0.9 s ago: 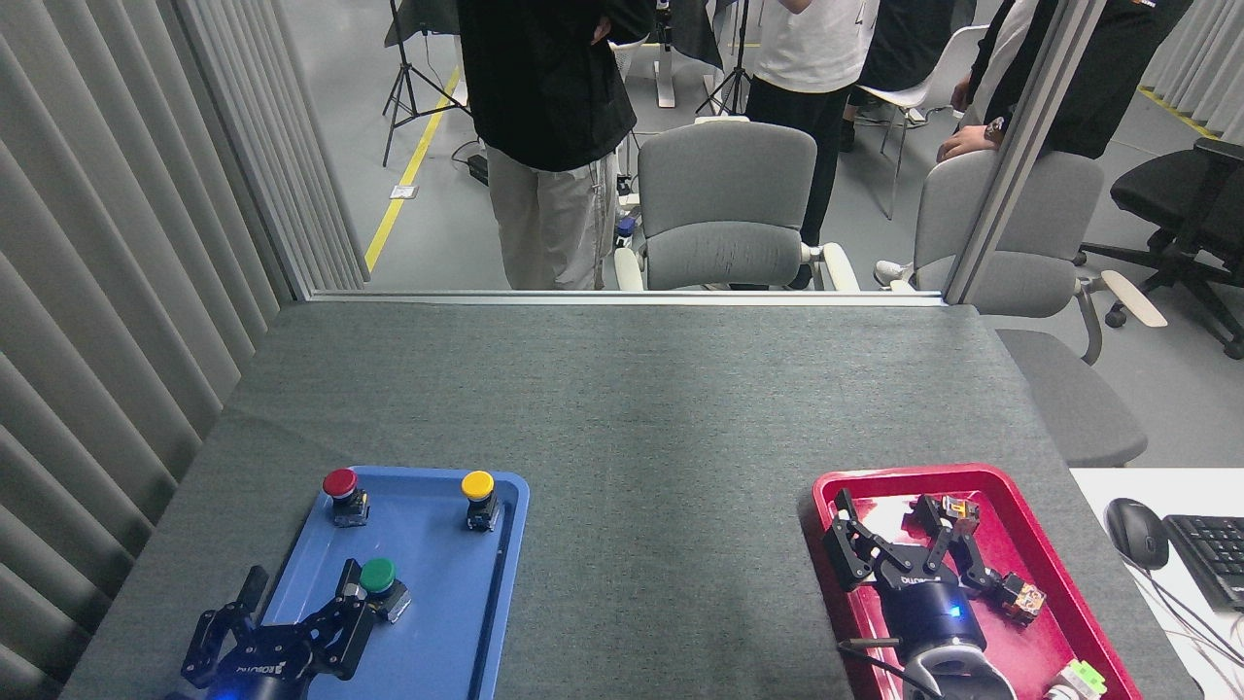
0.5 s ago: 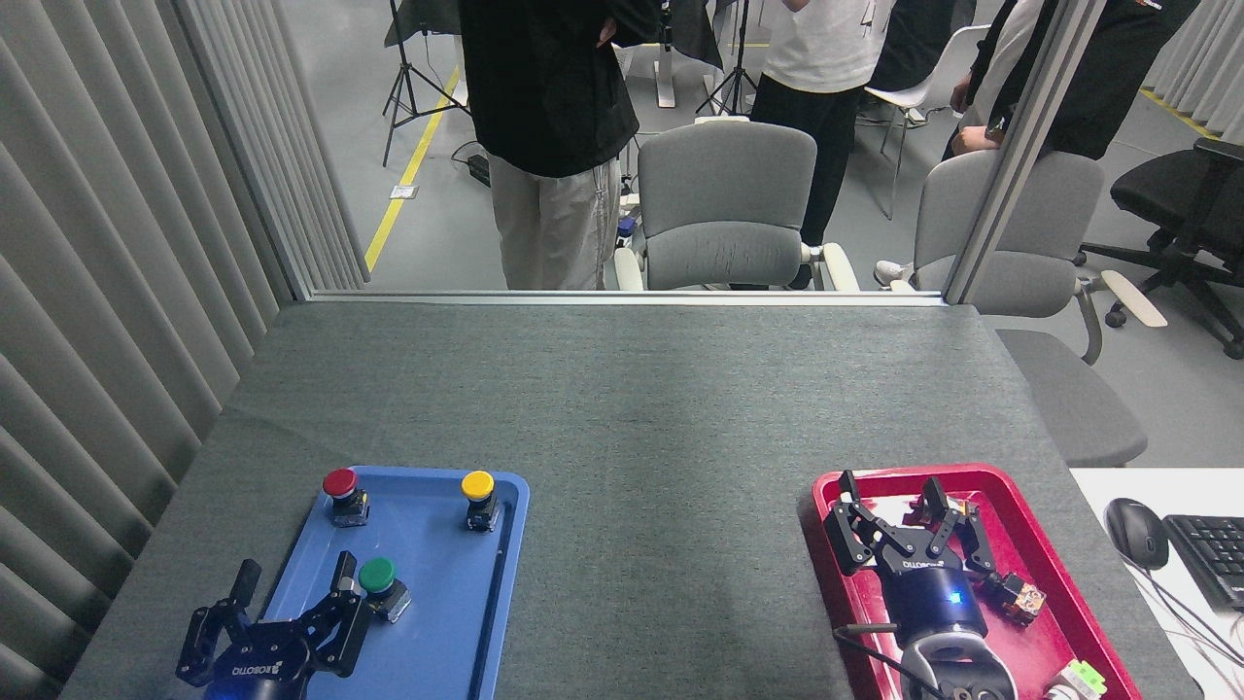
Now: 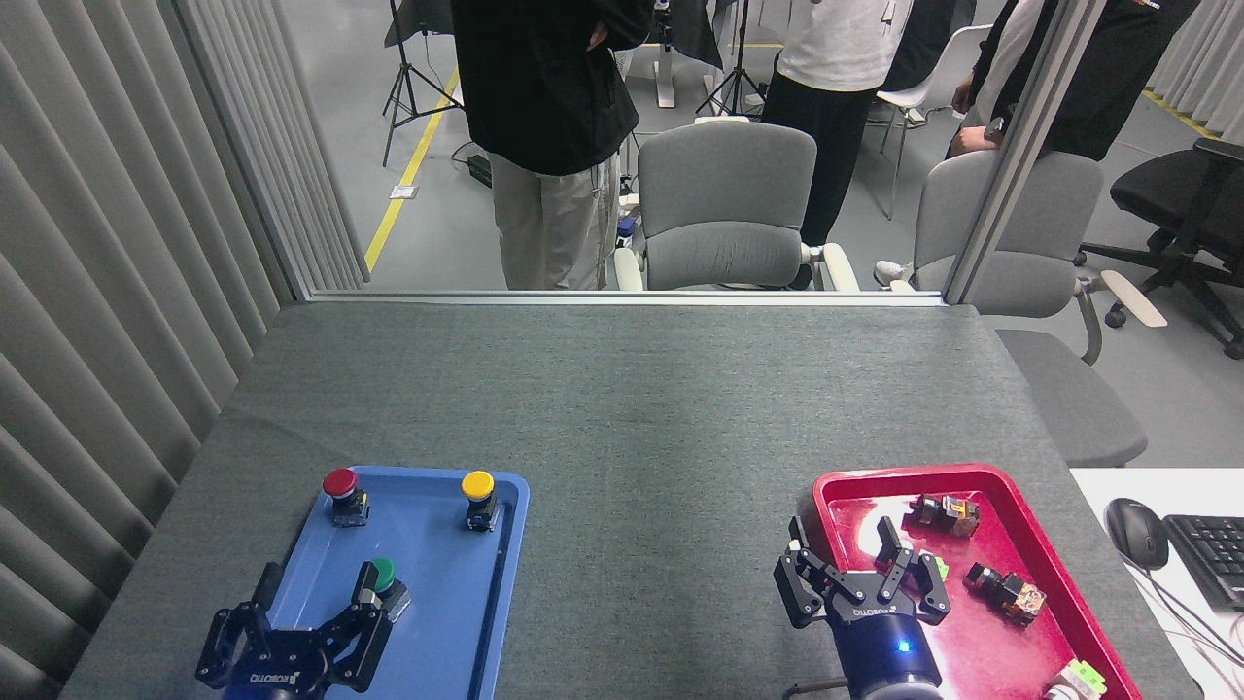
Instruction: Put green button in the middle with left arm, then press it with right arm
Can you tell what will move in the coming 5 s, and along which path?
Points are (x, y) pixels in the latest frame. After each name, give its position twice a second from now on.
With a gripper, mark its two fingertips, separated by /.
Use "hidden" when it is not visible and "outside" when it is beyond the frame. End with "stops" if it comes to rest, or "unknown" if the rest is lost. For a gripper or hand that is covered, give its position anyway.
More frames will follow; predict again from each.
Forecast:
green push button: (383, 589) (383, 589) (383, 589) (383, 589) (376, 588) (455, 546) (595, 544) (667, 574) (677, 586) stops
robot's left gripper: (273, 559)/(361, 556) (313, 607)/(397, 617) (348, 597)/(423, 608) (343, 574)/(415, 584) (373, 567)/(388, 569) (420, 510)/(420, 510) (640, 527)/(640, 527) (679, 557)/(684, 560) (651, 550)/(716, 586) (513, 497)/(584, 519) (276, 564)/(364, 570)
robot's right gripper: (878, 517)/(797, 519) (884, 516)/(801, 521) (882, 519)/(799, 524) (877, 523)/(794, 529) (878, 522)/(793, 530) (874, 525)/(790, 533) (874, 525)/(790, 532) (885, 529)/(801, 534) (880, 532)/(797, 539) (834, 524)/(753, 537) (709, 520)/(690, 526)

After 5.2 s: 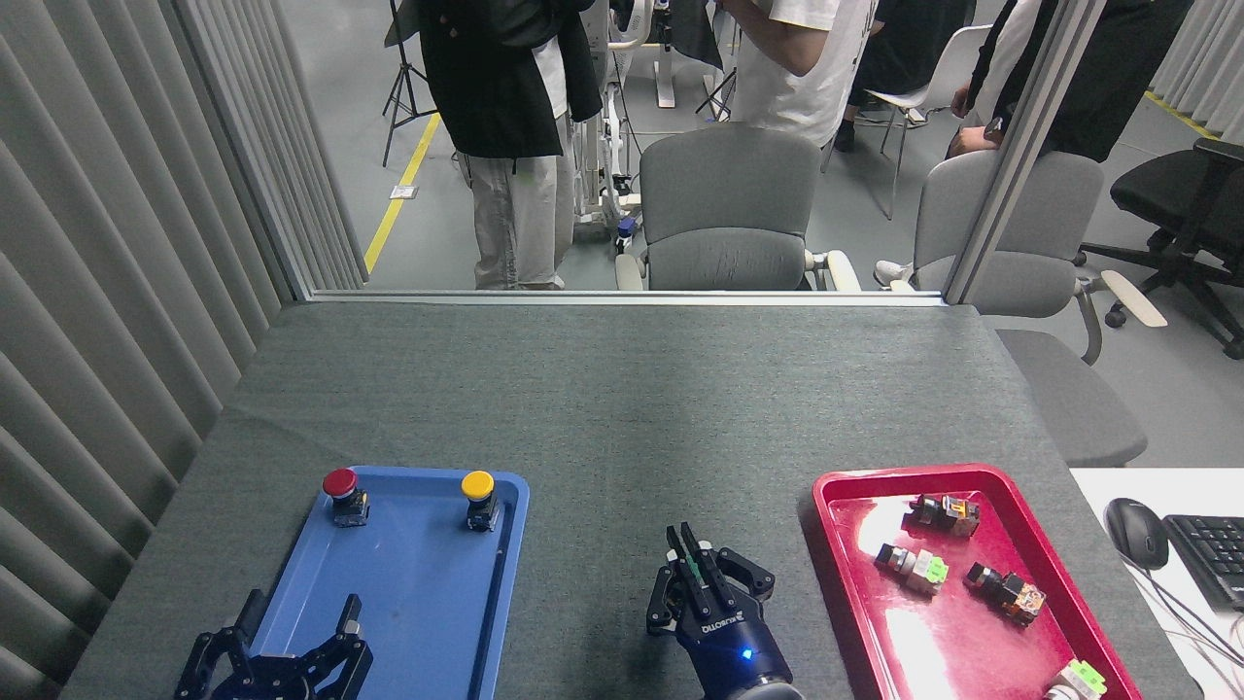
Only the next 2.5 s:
robot's right gripper: (682, 525)/(671, 528) (677, 546)/(665, 550) (697, 553)/(654, 567) (742, 501)/(662, 516) (865, 533)/(782, 536) (878, 539)/(794, 540)

